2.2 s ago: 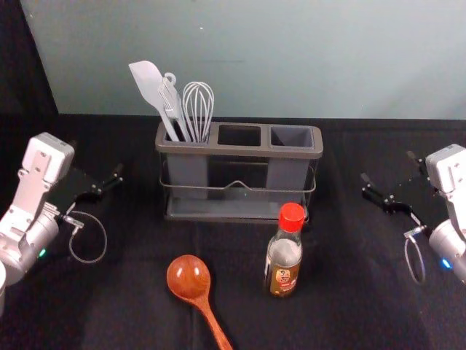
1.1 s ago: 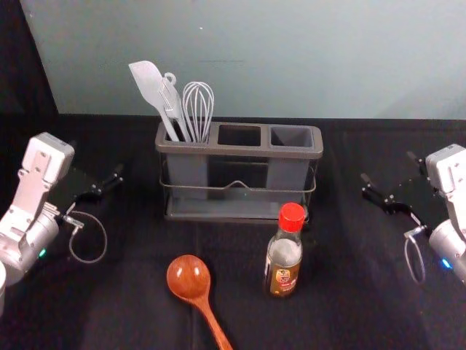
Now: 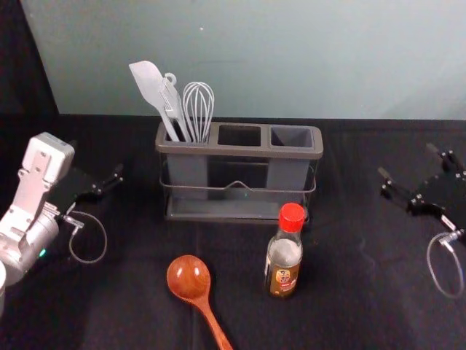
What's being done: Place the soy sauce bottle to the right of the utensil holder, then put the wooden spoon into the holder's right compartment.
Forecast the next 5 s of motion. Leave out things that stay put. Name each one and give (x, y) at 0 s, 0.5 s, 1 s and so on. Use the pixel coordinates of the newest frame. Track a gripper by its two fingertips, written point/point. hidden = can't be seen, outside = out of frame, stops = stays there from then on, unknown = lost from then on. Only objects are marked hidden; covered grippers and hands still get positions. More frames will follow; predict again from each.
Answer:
soy sauce bottle with red cap: (285, 252) (285, 252) (285, 252) (285, 252) (285, 252) (285, 252) (285, 252) (289, 248) (317, 235) (368, 207) (370, 184)
robot's right gripper: (380, 174)/(425, 149) (361, 214)/(395, 177) (336, 249)/(359, 206) (300, 250)/(322, 207) (277, 245)/(299, 201) (271, 240)/(294, 196) (273, 233)/(290, 202) (278, 226)/(287, 209) (306, 212)/(316, 195) (375, 178)/(388, 164) (366, 158)/(379, 147)

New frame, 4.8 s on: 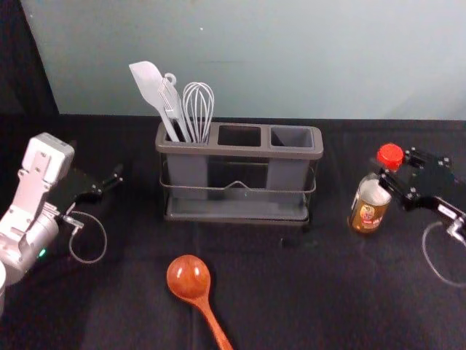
soy sauce bottle with red cap: (375, 190) (359, 172) (346, 173) (340, 174) stops
robot's right gripper: (372, 163)/(385, 151) (356, 146)/(369, 135) (339, 145)/(352, 134) (335, 149)/(347, 138) (335, 149)/(348, 138) (328, 155)/(355, 132) (326, 157)/(358, 130) (340, 146)/(374, 118) (337, 138)/(373, 101) (245, 201)/(272, 149) (194, 246)/(221, 200)

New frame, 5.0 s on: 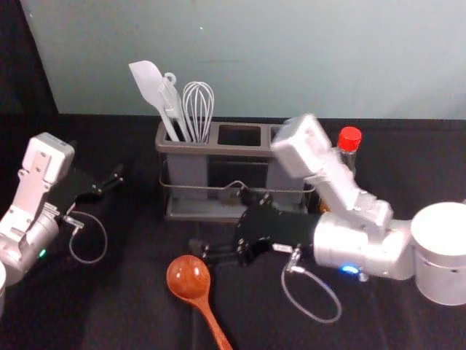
wooden spoon: (199, 300) (199, 300) (199, 300) (199, 300) (200, 300) (201, 299) (202, 298) (205, 283) (218, 227) (249, 145) (290, 75)
robot's right gripper: (194, 246)/(221, 200) (185, 268)/(212, 226) (172, 285)/(199, 244) (171, 297)/(197, 256) (174, 297)/(199, 257) (174, 297)/(199, 256) (175, 293)/(197, 259) (176, 283)/(198, 249) (183, 217)/(210, 181) (215, 126)/(251, 78) (268, 56)/outside

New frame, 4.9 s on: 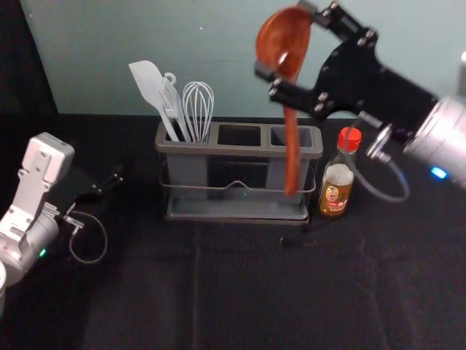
wooden spoon: (288, 80) (301, 54) (303, 45) (298, 51) (295, 64) (294, 77) (293, 90) (291, 105) (290, 122) (289, 133) (287, 139)
robot's right gripper: (259, 67)/(299, 12) (282, 22)/outside (277, 23)/outside (273, 29)/outside (271, 38)/outside (273, 49)/(305, 7) (271, 69)/(301, 30) (270, 89)/(299, 49) (272, 108)/(301, 69) (273, 120)/(302, 82) (270, 127)/(298, 90)

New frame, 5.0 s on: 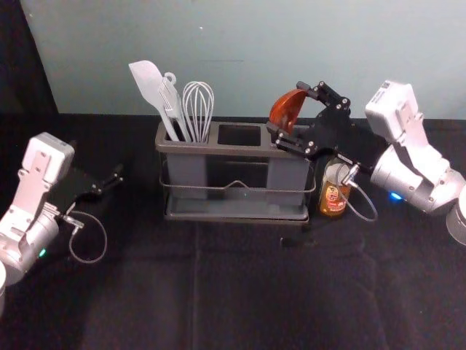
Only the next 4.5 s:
wooden spoon: (287, 139) (286, 139) (282, 134) stops
robot's right gripper: (270, 127)/(298, 90) (269, 129)/(301, 86) (269, 127)/(302, 83) (285, 98)/(328, 55) (335, 108)/(390, 72) (386, 153)/(449, 130) (382, 198)/(437, 183) (377, 206)/(427, 193) (374, 207)/(423, 194) (374, 207)/(423, 194)

